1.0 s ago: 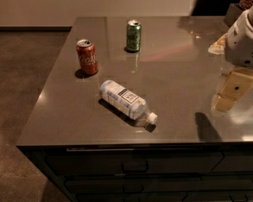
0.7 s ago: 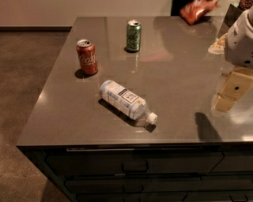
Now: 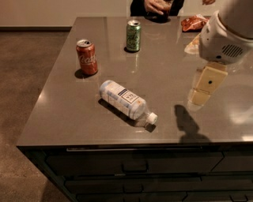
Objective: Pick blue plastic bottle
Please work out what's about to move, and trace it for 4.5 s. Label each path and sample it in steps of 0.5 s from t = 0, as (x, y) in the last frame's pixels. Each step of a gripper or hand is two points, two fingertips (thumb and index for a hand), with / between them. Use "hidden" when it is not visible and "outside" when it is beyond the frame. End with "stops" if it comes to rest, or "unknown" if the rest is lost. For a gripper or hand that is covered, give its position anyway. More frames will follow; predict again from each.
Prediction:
clear plastic bottle with blue label: (125, 101) (125, 101) (125, 101) (125, 101) (125, 101) (125, 101) (122, 101) (122, 101) (121, 101) (112, 95)
robot gripper: (193, 108)/(186, 50) (173, 114)/(170, 59) (153, 119)/(154, 68) (136, 124)/(141, 75) (125, 128)/(133, 81) (126, 122)/(133, 88) (128, 116)/(133, 97) (129, 115)/(134, 98) (128, 115)/(133, 98) (118, 110)/(123, 93)
human hand on the left: (168, 5)/(164, 9) (117, 4)/(113, 7) (66, 4)/(62, 6) (32, 4)/(28, 5) outside outside outside outside outside outside
human hand on the right: (203, 4)/(207, 4) (148, 3)/(152, 5) (94, 3)/(97, 5) (57, 2)/(60, 5) outside outside outside outside outside outside

